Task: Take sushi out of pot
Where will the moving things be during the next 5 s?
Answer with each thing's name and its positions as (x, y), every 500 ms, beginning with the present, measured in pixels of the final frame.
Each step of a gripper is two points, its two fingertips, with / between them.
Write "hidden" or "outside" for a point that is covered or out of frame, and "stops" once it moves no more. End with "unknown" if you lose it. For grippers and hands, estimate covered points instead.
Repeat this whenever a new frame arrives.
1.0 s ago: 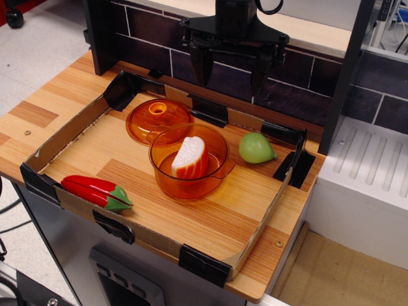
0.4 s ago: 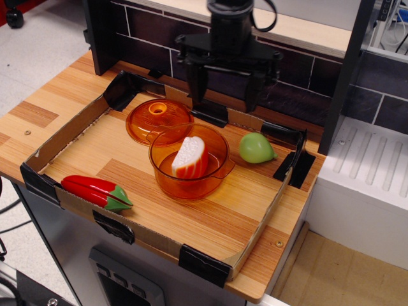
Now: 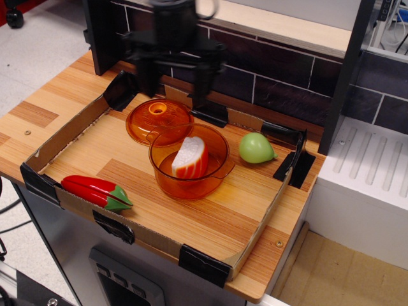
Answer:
salmon sushi toy: (190, 159) (190, 159) (190, 159) (188, 158) (187, 157) (185, 157) (187, 137) (172, 123) (163, 135) (181, 177) (189, 215)
black robot gripper: (150, 96)/(199, 106) (140, 122)/(189, 131) (152, 144)/(201, 153) (158, 153)/(207, 162) (162, 159)/(209, 169) (165, 160)/(203, 168) (171, 136)/(207, 145) (157, 119)/(191, 131) (152, 126)/(180, 147) (176, 167)/(196, 193) (183, 208)/(200, 236)

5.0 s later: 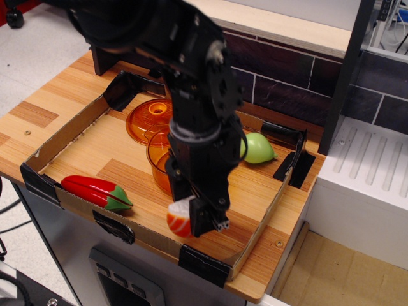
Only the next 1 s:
salmon sushi toy: (189, 215) (201, 222) (203, 221)
black robot gripper: (183, 208)/(200, 236) (191, 210)/(212, 238) (193, 185)/(231, 215)

